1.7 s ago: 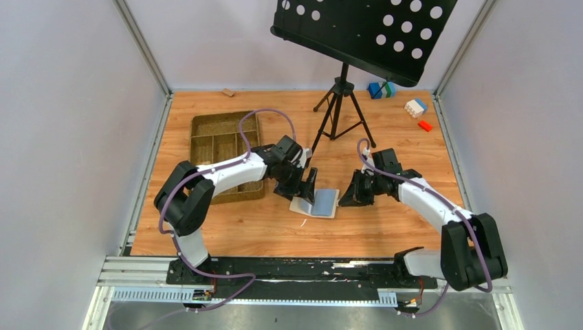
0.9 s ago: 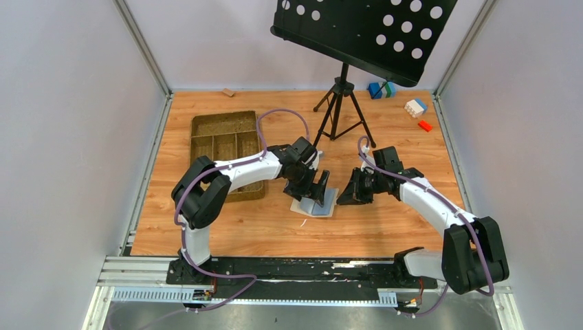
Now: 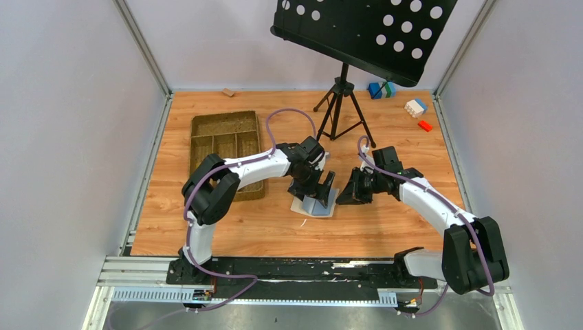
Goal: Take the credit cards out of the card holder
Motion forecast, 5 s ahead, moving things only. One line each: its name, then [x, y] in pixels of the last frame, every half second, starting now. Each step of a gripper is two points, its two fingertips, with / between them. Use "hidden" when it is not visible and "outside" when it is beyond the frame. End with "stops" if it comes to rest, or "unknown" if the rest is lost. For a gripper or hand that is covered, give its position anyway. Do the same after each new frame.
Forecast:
robot's left gripper: [306, 201]/[326, 207] [309, 203]/[330, 208] [310, 204]/[331, 209] [309, 204]/[321, 208] [307, 206]/[318, 207] [309, 208]/[316, 208] [310, 210]/[315, 210] [310, 210]/[316, 211] [311, 211]/[316, 211] [312, 211]/[318, 211] [303, 207]/[314, 208]
robot's right gripper: [337, 201]/[338, 202] [336, 202]/[337, 202] [336, 202]/[337, 202] [339, 201]/[340, 201] [333, 200]/[350, 207] [332, 209]/[346, 217] [328, 205]/[339, 212] [328, 203]/[337, 209] [324, 203]/[333, 210] [328, 205]/[332, 207] [333, 205]/[335, 206]

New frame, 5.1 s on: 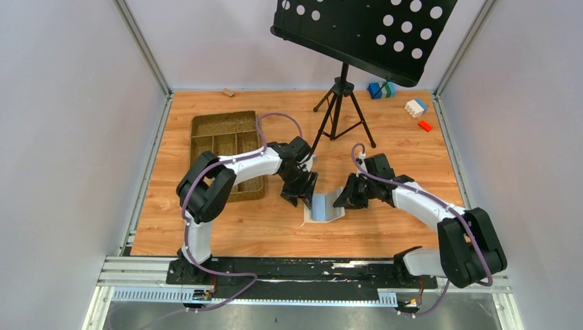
card holder with blue sleeves: [323, 206] [324, 197] [318, 189] [318, 186] [319, 187] [319, 188] [317, 189] [316, 188] [317, 188] [316, 191] [317, 194]
gold credit card with black stripe: [334, 204] [334, 194] [328, 188] [325, 186] [326, 188] [326, 189] [325, 189] [325, 187] [324, 187] [322, 191] [320, 193]
robot's left gripper: [297, 205]/[310, 207] [292, 194]/[310, 193] [297, 191]/[313, 188] [307, 184]/[311, 183] [307, 183]/[307, 183] [307, 183]/[307, 183] [306, 187]/[306, 187] [307, 186]/[307, 186] [311, 186]/[311, 186] [314, 190]/[314, 190] [314, 191]/[314, 191]
robot's right gripper: [335, 205]/[336, 206] [335, 196]/[337, 196] [330, 185]/[331, 186] [329, 186]/[329, 187] [327, 186]/[332, 191] [327, 188]/[334, 194] [330, 188]/[332, 190] [330, 186]/[331, 187] [326, 185]/[327, 186] stops

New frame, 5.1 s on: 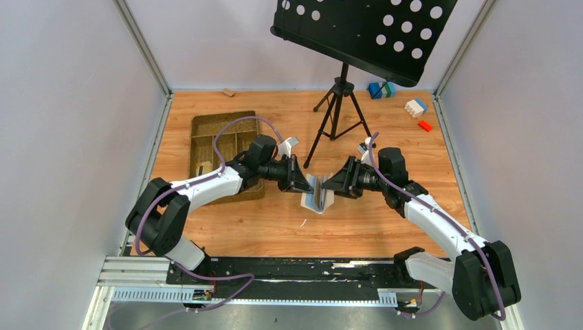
card holder with blue sleeves: [317, 194] [316, 195] [314, 196] [314, 197] [317, 203] [320, 211] [323, 214] stops
gold credit card with black stripe: [320, 193] hidden hidden hidden hidden hidden hidden hidden hidden hidden [319, 211]
robot's left gripper: [314, 192]/[314, 192] [314, 193]/[314, 193] [313, 194]/[313, 194] [314, 193]/[314, 193] [314, 201]/[314, 201] [316, 210]/[316, 210] stops
robot's right gripper: [322, 185]/[327, 190] [315, 187]/[326, 196] [312, 191]/[320, 196] [314, 193]/[321, 197] [325, 200]/[326, 200] [324, 206]/[331, 209] [322, 205]/[336, 210] [317, 209]/[337, 216] [316, 214]/[331, 220] [320, 215]/[333, 220] [321, 213]/[340, 220]

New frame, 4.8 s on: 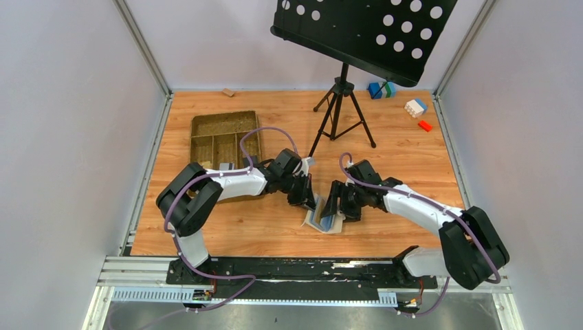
card holder with blue sleeves: [323, 215] [323, 217] [323, 218] [323, 218] [323, 217] [319, 216] [317, 215] [316, 215] [317, 215] [320, 209] [323, 199]
gold credit card with black stripe: [319, 211] hidden hidden hidden [319, 215] [316, 215] [314, 213] [311, 213] [310, 212] [313, 206] [318, 195]
robot's left gripper: [317, 211]/[317, 211] [317, 212]/[317, 212] [317, 211]/[317, 211] [315, 212]/[315, 212] [314, 211]/[314, 211] [315, 211]/[315, 211] [298, 212]/[308, 210] [302, 211]/[311, 209] [304, 217]/[304, 217] [309, 208]/[309, 208] [314, 197]/[314, 197]
robot's right gripper: [323, 215]/[337, 220] [318, 211]/[337, 219] [316, 209]/[335, 217] [318, 210]/[336, 218] [328, 215]/[338, 219] [329, 217]/[331, 218] [329, 215]/[330, 216] [328, 216]/[330, 216] [329, 216]/[345, 222] [325, 200]/[336, 204] [324, 197]/[331, 201]

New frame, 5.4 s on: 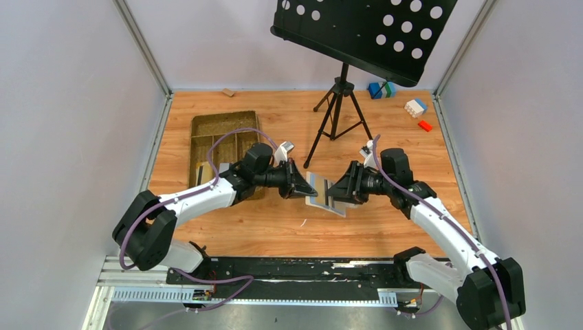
card holder with blue sleeves: [326, 194] [334, 185] [337, 179] [340, 175] [341, 176] [331, 183] [317, 193] [313, 203] [308, 210] stops
gold credit card with black stripe: [321, 191] [330, 182] [332, 176] [332, 173] [332, 173] [337, 176] [344, 178] [338, 181] [326, 185] [311, 172] [308, 164]
robot's left gripper: [317, 194]/[317, 194] [326, 185]/[326, 185] [329, 179]/[329, 179] [328, 177]/[328, 177] [327, 177]/[327, 177] [321, 179]/[321, 179] [312, 191]/[312, 191] [294, 212]/[300, 210] [280, 199]/[298, 199] [299, 177]/[307, 173] [302, 167]/[305, 165]
robot's right gripper: [327, 192]/[332, 196] [334, 181]/[337, 186] [336, 177]/[337, 180] [338, 174]/[338, 175] [339, 174]/[339, 175] [341, 177]/[341, 177] [348, 181]/[348, 182] [350, 182]/[351, 183] [329, 186]/[330, 186] [317, 170]/[317, 171] [314, 164]/[314, 164]

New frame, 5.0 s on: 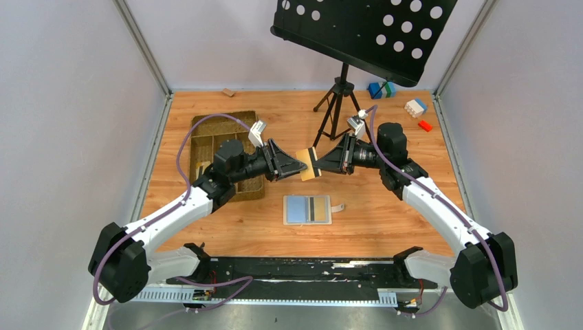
gold credit card with black stripe: [308, 164] [307, 164] [281, 162] hidden hidden hidden hidden hidden [203, 180] stops
robot's left gripper: [302, 168]/[306, 165] [303, 164]/[303, 164] [285, 165]/[285, 165] [232, 156]/[232, 156] [200, 166]/[200, 166] [204, 167]/[204, 167] [204, 167]/[204, 167] [200, 172]/[200, 172] [200, 169]/[212, 169] [253, 191]/[272, 192] [272, 215]/[292, 216]
robot's right gripper: [314, 164]/[314, 164] [312, 165]/[312, 165] [312, 162]/[323, 170] [316, 165]/[329, 174] [319, 167]/[333, 175] [324, 169]/[339, 176] [325, 171]/[341, 176] [326, 172]/[342, 177] [326, 171]/[343, 177] [331, 182]/[351, 188] [338, 204]/[357, 209]

